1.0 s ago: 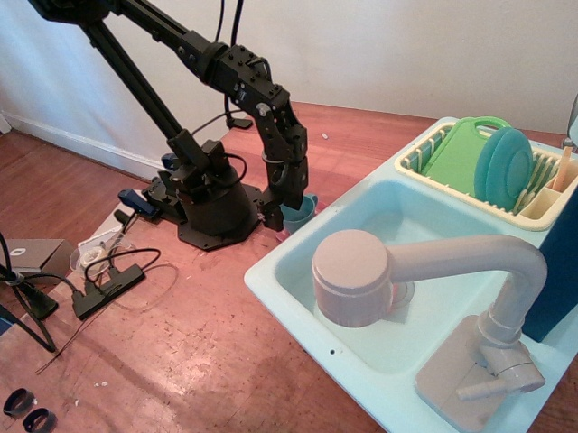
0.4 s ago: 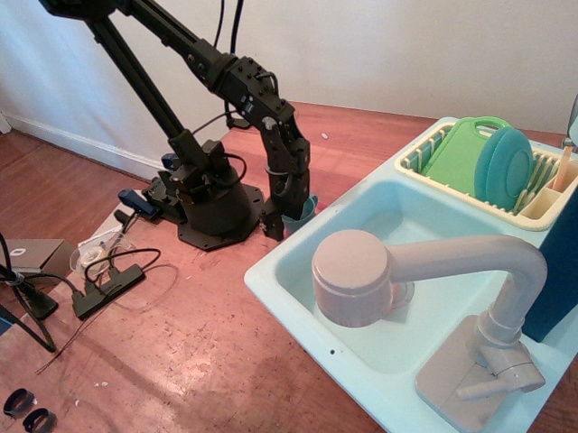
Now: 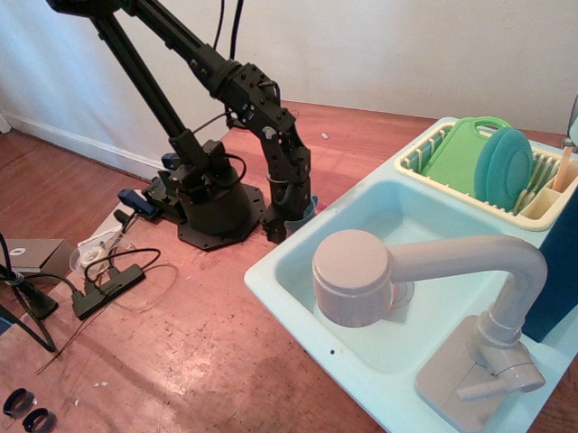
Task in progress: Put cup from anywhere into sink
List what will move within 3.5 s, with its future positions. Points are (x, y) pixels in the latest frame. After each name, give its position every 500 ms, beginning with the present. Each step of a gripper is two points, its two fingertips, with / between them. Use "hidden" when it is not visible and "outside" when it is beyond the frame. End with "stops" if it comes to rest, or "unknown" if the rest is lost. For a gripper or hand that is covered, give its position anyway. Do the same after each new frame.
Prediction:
teal plastic cup: (300, 218) (304, 218) (312, 217) (345, 146) (428, 182) (454, 223) (436, 246) (445, 246)
black robot gripper: (279, 243)/(297, 220) (290, 234)/(299, 222) (299, 229)/(306, 219) (328, 159)/(336, 148) (408, 195)/(418, 183) (428, 227)/(442, 214) (398, 206)/(428, 185) (386, 137)/(423, 106)

